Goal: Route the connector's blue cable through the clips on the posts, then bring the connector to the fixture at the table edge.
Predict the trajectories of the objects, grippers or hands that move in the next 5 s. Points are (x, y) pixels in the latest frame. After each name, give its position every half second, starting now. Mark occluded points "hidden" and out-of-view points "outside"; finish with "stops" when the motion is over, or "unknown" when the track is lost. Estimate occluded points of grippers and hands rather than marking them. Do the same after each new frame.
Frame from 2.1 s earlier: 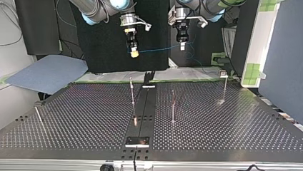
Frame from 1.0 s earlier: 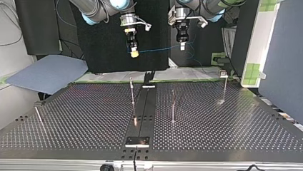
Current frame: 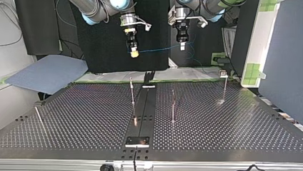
yellow connector: (134, 54) (134, 54) (134, 54) (135, 54) (135, 53) (136, 52) (135, 50) (135, 48) (132, 51) (127, 62) (122, 73)
thin blue cable: (179, 46) (179, 46) (179, 46) (179, 46) (179, 45) (179, 44) (178, 42) (178, 41) (176, 44) (173, 54) (169, 64)
robot's left gripper: (182, 49) (182, 49) (182, 49) (182, 49) (183, 49) (184, 46) (183, 46) (179, 43) (177, 48) (173, 58) (175, 67)
robot's right gripper: (135, 54) (135, 54) (135, 54) (135, 54) (135, 54) (140, 49) (138, 44) (135, 45) (136, 51) (134, 63) (123, 73)

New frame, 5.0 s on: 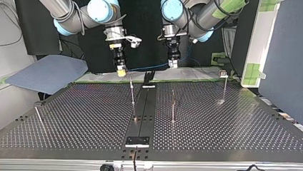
yellow connector: (122, 73) (115, 80) (116, 83) (116, 86) (117, 89) (118, 92) (118, 93) (118, 95) (118, 97) (114, 101) (112, 106)
thin blue cable: (169, 64) (169, 75) (175, 81) (175, 85) (175, 88) (175, 92) (175, 93) (175, 95) (174, 98) (172, 98) (171, 98)
robot's left gripper: (175, 67) (177, 79) (191, 87) (187, 90) (190, 98) (193, 101) (192, 104) (193, 108) (191, 108) (192, 113) (193, 113)
robot's right gripper: (123, 73) (117, 80) (118, 82) (117, 86) (119, 89) (120, 91) (120, 92) (121, 93) (121, 96) (115, 100) (114, 105)

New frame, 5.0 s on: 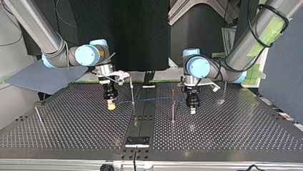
yellow connector: (112, 106) (115, 109) (115, 111) (116, 110) (116, 109) (116, 109) (116, 109) (116, 108) stops
robot's left gripper: (193, 113) (190, 116) (191, 113) (192, 114) (192, 110) (190, 104) (184, 94) (185, 86) (184, 78) (175, 74) (177, 79)

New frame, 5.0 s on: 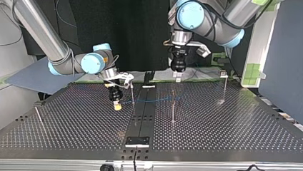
robot's left gripper: (177, 79) (180, 82) (182, 86) (183, 86) (179, 86) (170, 87) (156, 86) (152, 91) (155, 93) (155, 98) (160, 102)

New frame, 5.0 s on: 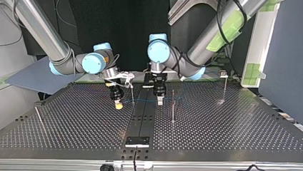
yellow connector: (119, 106) (120, 106) (120, 105) (120, 105) (120, 105) (119, 105) (118, 102) (117, 97) (115, 92) (112, 87) (111, 80)
thin blue cable: (171, 98) (171, 98) (171, 98) (171, 98) (171, 98) (171, 98) (169, 95) (168, 92) (167, 88) (166, 86) (165, 85)
robot's left gripper: (160, 102) (162, 104) (162, 107) (159, 105) (159, 104) (155, 104) (154, 98) (155, 90) (155, 85) (153, 82) (150, 78)
robot's right gripper: (121, 104) (121, 104) (122, 104) (122, 104) (122, 104) (121, 104) (119, 101) (119, 94) (117, 90) (114, 85) (113, 78)

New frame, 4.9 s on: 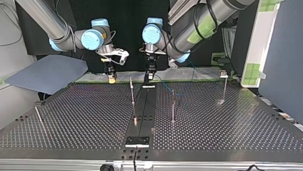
yellow connector: (112, 80) (110, 78) (108, 77) (104, 82) (101, 82) (100, 82) (99, 83) (98, 83) stops
thin blue cable: (165, 85) (164, 84) (163, 84) (162, 84) (160, 85) (160, 85) (160, 86) (159, 86) (159, 87) stops
robot's left gripper: (151, 78) (148, 74) (148, 73) (148, 75) (146, 79) (146, 82) (147, 84) (146, 87) (146, 88) (147, 87) (147, 90)
robot's right gripper: (113, 79) (112, 76) (110, 77) (105, 81) (103, 81) (99, 81) (99, 82) (99, 82) (99, 82) stops

